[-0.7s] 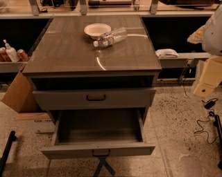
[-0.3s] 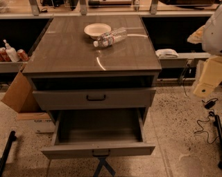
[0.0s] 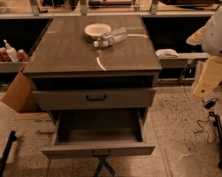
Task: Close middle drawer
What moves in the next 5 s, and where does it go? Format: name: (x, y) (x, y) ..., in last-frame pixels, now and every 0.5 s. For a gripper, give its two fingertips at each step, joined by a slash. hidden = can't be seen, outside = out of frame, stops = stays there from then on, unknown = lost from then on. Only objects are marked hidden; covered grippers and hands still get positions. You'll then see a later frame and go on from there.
robot gripper: (187, 42)/(192, 99) (174, 67)/(181, 118) (166, 81)/(171, 131) (160, 89)/(163, 139) (148, 105)/(153, 151) (142, 114)/(146, 156) (136, 124)/(140, 161) (131, 136)/(134, 164) (127, 154)/(129, 162) (127, 157)/(129, 164) (128, 160)/(129, 166)

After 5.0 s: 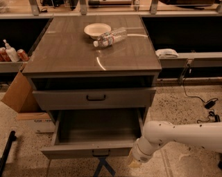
gray drawer with black handle: (99, 133) (99, 133) (99, 133) (99, 132) (99, 129) (99, 128) (99, 127) (99, 126) (99, 124) (99, 123) (99, 120)
robot gripper: (128, 160)/(129, 166) (128, 160)/(130, 166) (128, 159)/(130, 164) (128, 155)/(130, 160) (127, 149)/(129, 153) (127, 147)/(128, 150) (127, 144)/(128, 147) (126, 141)/(127, 144) (125, 138)/(126, 141) (125, 134)/(126, 137) (124, 129)/(125, 132)

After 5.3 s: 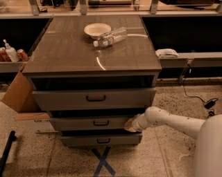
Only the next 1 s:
robot gripper: (124, 126)/(125, 129) (125, 130)/(126, 133) (126, 134)/(127, 138)

